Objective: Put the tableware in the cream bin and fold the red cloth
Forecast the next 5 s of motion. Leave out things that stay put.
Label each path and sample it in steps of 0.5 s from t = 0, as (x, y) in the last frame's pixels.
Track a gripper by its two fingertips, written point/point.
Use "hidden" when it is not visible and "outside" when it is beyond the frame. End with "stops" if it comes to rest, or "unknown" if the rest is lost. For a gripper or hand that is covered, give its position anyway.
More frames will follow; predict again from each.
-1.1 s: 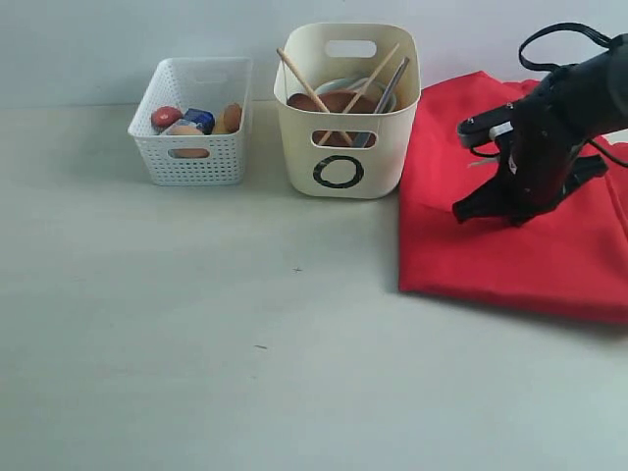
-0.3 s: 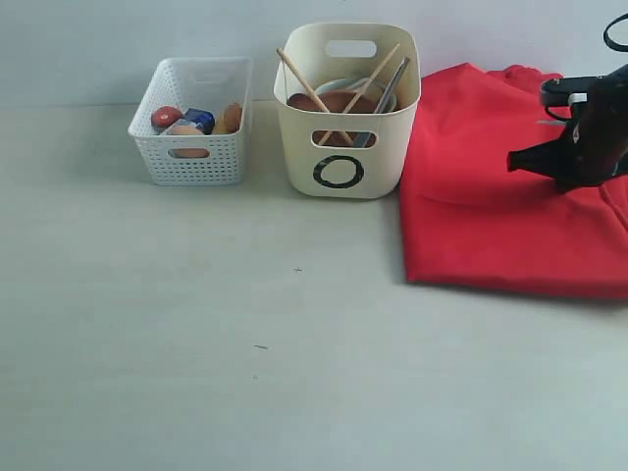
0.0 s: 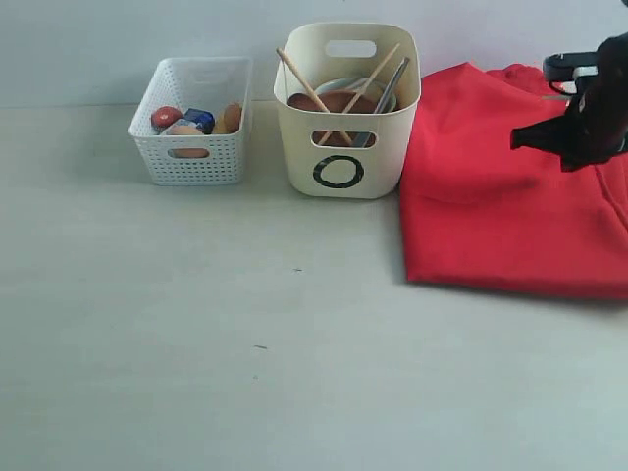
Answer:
robot's right gripper: (565, 166)/(565, 166) outside outside outside outside outside stops

